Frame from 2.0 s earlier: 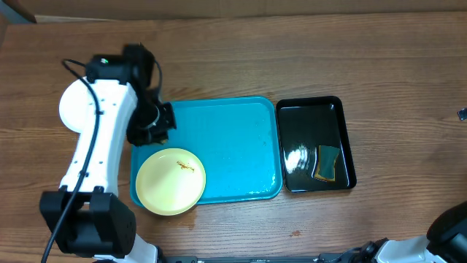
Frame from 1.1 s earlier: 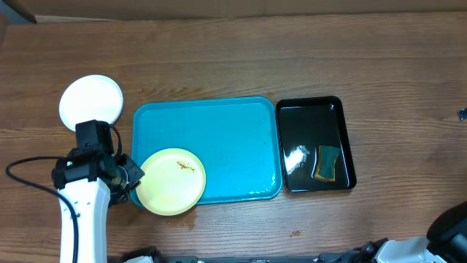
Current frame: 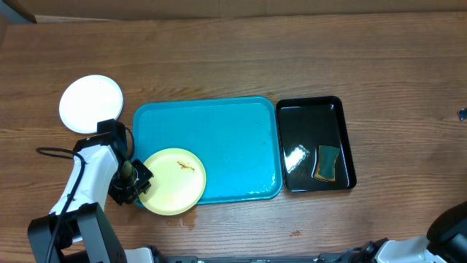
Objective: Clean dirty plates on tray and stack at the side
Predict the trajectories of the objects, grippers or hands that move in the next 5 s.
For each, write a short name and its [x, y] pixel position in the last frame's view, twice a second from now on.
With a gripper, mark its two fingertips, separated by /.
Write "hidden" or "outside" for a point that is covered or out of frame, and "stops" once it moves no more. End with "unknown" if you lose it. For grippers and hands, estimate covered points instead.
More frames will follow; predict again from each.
yellow plate: [171, 181] [176, 172] [181, 163] [189, 155] [202, 142] [208, 137] [211, 135] [211, 135] [211, 135] [213, 141] [216, 146]
robot's left gripper: [140, 198]/[145, 194] [148, 199]/[151, 196] [160, 185]/[160, 184] [164, 178]/[167, 174] [178, 165]/[184, 161] [186, 158]/[196, 153] [183, 161]/[190, 158] [180, 159]/[186, 157] [184, 159]/[189, 157] [184, 160]/[188, 158] [186, 157]/[187, 157]

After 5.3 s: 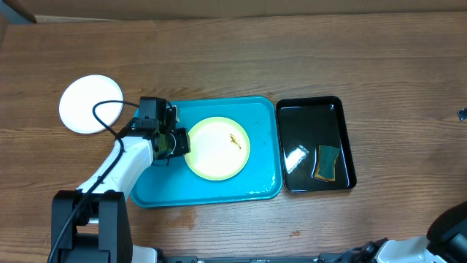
yellow plate: [217, 148] [223, 148] [228, 147] [229, 144] [230, 142] [232, 140] stops
green and yellow sponge: [327, 163] [327, 163] [327, 163] [327, 163] [327, 163] [327, 163] [327, 163] [324, 154] stops
robot's left gripper: [183, 146]/[185, 146] [183, 155]/[189, 153] [197, 152]/[199, 152] [197, 146]/[198, 145] [195, 151]/[202, 148] [202, 151]/[210, 148] [203, 154]/[212, 151] [202, 156]/[212, 152] stops
robot's right gripper: [462, 121]/outside [462, 121]/outside [462, 121]/outside [462, 121]/outside [460, 118]/outside [370, 120]/[390, 141] [317, 147]/[343, 155] [318, 145]/[330, 149] [309, 134]/[335, 138] [321, 132]/[321, 132] [314, 150]/[338, 153]

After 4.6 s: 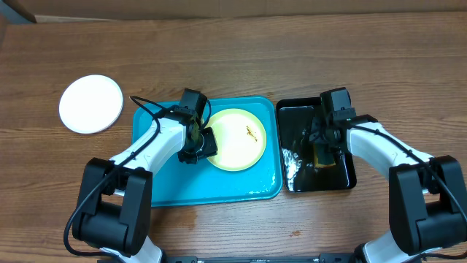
green and yellow sponge: [324, 151] [324, 152] [325, 152] [324, 148] [319, 135] [319, 129] [306, 126] [285, 121] [250, 131] hidden hidden
robot's left gripper: [201, 156]/[213, 152] [199, 156]/[213, 151] [197, 155]/[212, 150] [197, 148]/[201, 147] stops
robot's right gripper: [315, 132]/[327, 134] [315, 157]/[338, 160] [313, 163]/[337, 167] [310, 152]/[333, 155] [317, 137]/[318, 137] [319, 131]/[319, 131] [318, 132]/[319, 132] [285, 125]/[285, 125] [249, 131]/[250, 131] [250, 133]/[250, 133] [254, 140]/[254, 140]

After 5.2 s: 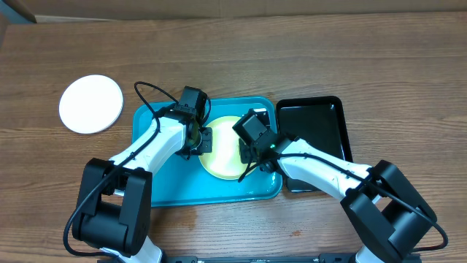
yellow plate: [229, 148] [229, 148] [230, 148] [230, 148] [230, 148] [230, 148] [231, 148] [232, 146] [233, 144] [250, 115] [266, 85]
green and yellow sponge: hidden hidden hidden hidden hidden hidden [255, 94] [293, 121] [331, 147] [333, 148] [334, 150]
robot's left gripper: [199, 148]/[199, 148] [199, 149]/[199, 149] [199, 149]/[199, 149] [199, 149]/[199, 149] [199, 149]/[199, 149] [199, 149]/[199, 149] [197, 150]/[200, 150] [200, 153]/[200, 153] [201, 142]/[201, 142] [203, 107]/[203, 107] [230, 83]/[231, 83]
robot's right gripper: [253, 146]/[254, 145] [252, 151]/[252, 151] [251, 144]/[251, 144] [254, 135]/[254, 134] [248, 128]/[249, 128] [240, 118]/[240, 118] [263, 98]/[263, 98] [329, 139]/[330, 139] [334, 147]/[334, 147] [337, 147]/[338, 147] [334, 153]/[334, 153]

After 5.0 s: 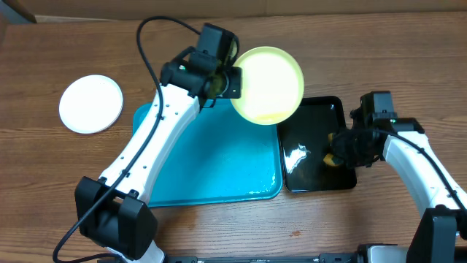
yellow plate: [266, 85] [284, 78] [304, 80] [326, 77] [326, 72] [324, 79] [219, 74] [108, 75] [87, 102] [93, 103] [93, 103]
green and yellow sponge: [334, 150] [336, 162] stops
robot's left gripper: [230, 83]/[231, 83] [243, 71]/[244, 71] [268, 73]/[268, 73] [298, 65]/[298, 65] [299, 64]/[299, 64] [298, 67]/[298, 67] [195, 60]/[195, 60] [67, 102]/[67, 102] [60, 124]/[68, 110] [82, 104]/[90, 81] [124, 88]/[140, 66]
robot's right gripper: [334, 153]/[334, 153] [320, 148]/[348, 159] [344, 122]/[373, 139] [373, 118]/[399, 142] stops

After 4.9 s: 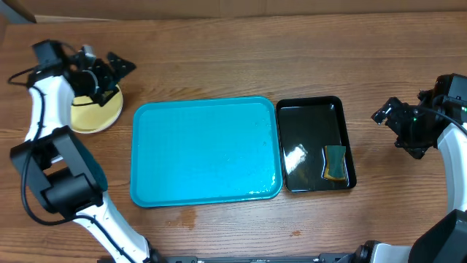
robot's left gripper: [120, 88]/[135, 66] [124, 89]/[145, 69] [121, 91]/[142, 70] [121, 91]/[142, 70] [121, 91]/[142, 70] [121, 91]/[142, 70] [121, 91]/[142, 70] [121, 91]/[142, 70] [121, 91]/[142, 70] [121, 91]/[142, 70] [126, 78]/[150, 60]
robot's right gripper: [373, 118]/[399, 142] [373, 118]/[400, 141] [379, 112]/[407, 135] [392, 118]/[430, 134] [377, 157]/[424, 152] [365, 150]/[412, 137] [340, 148]/[378, 139] [334, 151]/[370, 146] stops

